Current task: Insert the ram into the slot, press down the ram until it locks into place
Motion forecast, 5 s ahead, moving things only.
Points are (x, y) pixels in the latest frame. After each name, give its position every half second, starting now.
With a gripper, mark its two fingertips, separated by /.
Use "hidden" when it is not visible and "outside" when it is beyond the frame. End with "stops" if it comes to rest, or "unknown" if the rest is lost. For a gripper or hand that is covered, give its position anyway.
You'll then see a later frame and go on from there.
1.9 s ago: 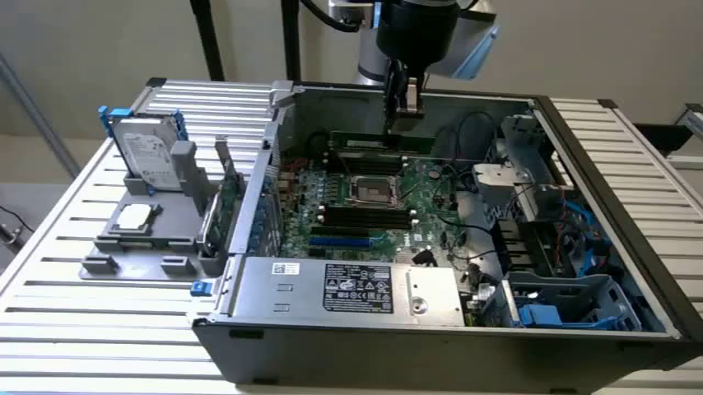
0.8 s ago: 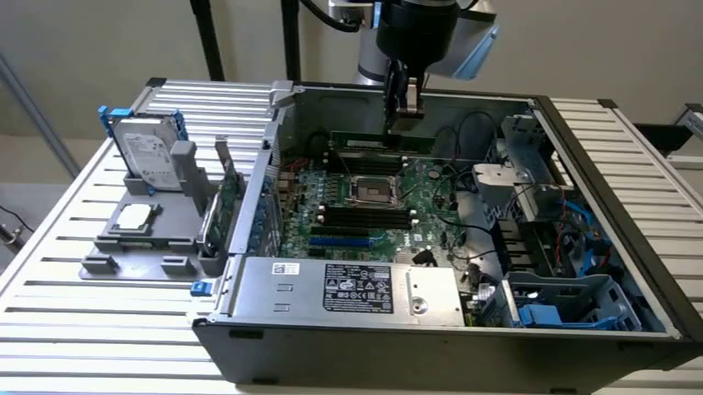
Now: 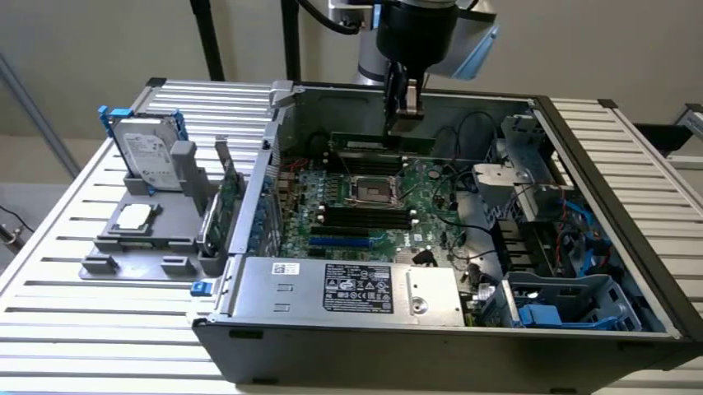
green RAM stick: (382, 145) (381, 150) (379, 154) (378, 159) (376, 165) (375, 170) (373, 174) (372, 179) (371, 184) (370, 189) (369, 194)
gripper: (393, 134)/(394, 135) (391, 139)/(392, 141) (390, 144)/(390, 146) (388, 149)/(388, 151) (386, 154)/(386, 156) (383, 159)/(383, 160) (380, 163)/(381, 165) (379, 168)/(379, 170) (378, 173)/(378, 174) (377, 178)/(377, 179) (376, 183)/(377, 184)

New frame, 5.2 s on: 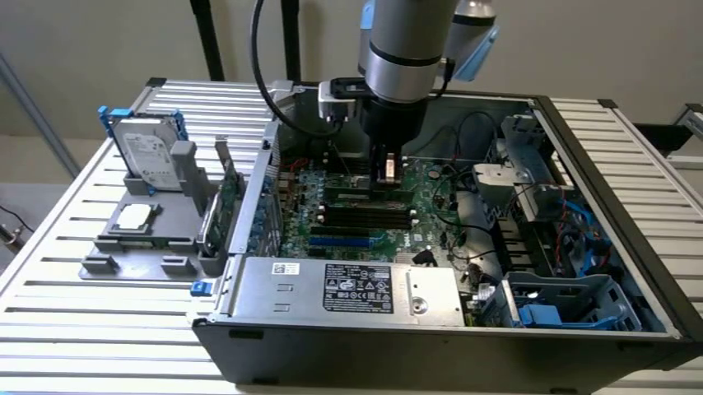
gripper: (376, 184)/(376, 186) (375, 189)/(376, 190) (375, 190)/(375, 191) (375, 192)/(375, 193) (375, 194)/(375, 195) (375, 195)/(375, 197) stops

